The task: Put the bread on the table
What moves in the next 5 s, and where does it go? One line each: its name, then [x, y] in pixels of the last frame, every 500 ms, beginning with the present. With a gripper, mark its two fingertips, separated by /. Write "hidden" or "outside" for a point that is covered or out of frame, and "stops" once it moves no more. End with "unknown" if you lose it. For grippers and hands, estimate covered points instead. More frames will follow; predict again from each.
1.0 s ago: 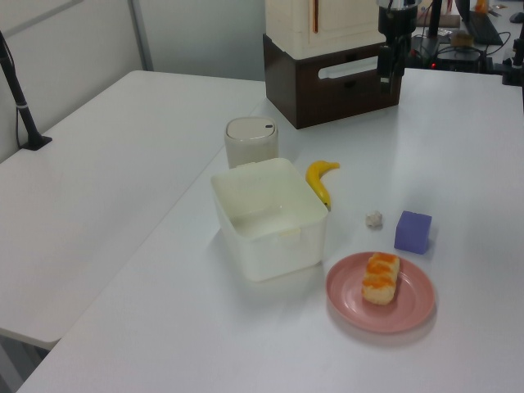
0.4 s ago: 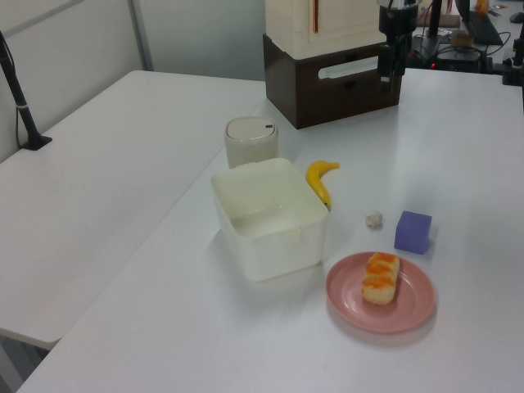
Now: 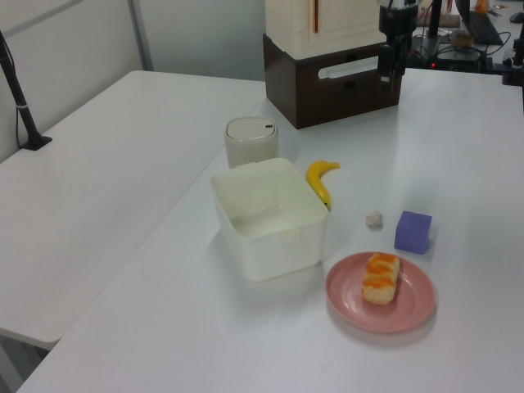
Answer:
bread roll with orange top: [381, 278] [381, 278] [381, 278] [381, 278] [381, 278] [381, 278] [381, 278] [381, 278] [380, 278] [378, 275] [358, 246]
gripper: [400, 76]/[387, 92] [400, 76]/[387, 92] [398, 78]/[386, 94] [398, 79]/[386, 95] [397, 86]/[386, 103] [385, 132]/[385, 154] [382, 189]/[392, 217] [375, 250]/[390, 283] [365, 262]/[379, 295] [368, 277]/[375, 292] [348, 244]/[351, 254]

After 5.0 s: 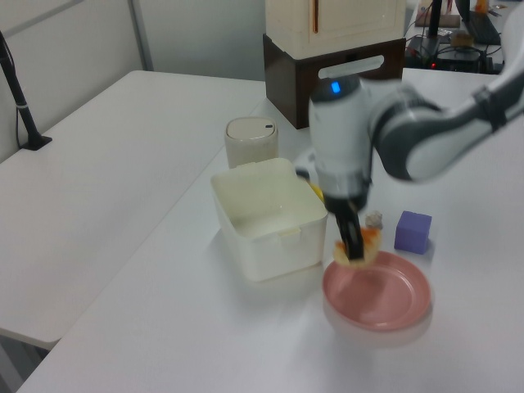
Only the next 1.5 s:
bread roll with orange top: [359, 247] [351, 191] [333, 200] [329, 202]
white plastic bin: [270, 218] [262, 207] stops
yellow banana: [318, 181] [318, 182] [318, 164] [320, 160]
gripper: [348, 246]/[352, 256] [338, 182]/[341, 191] [351, 148]/[357, 165] [361, 110]/[362, 128]

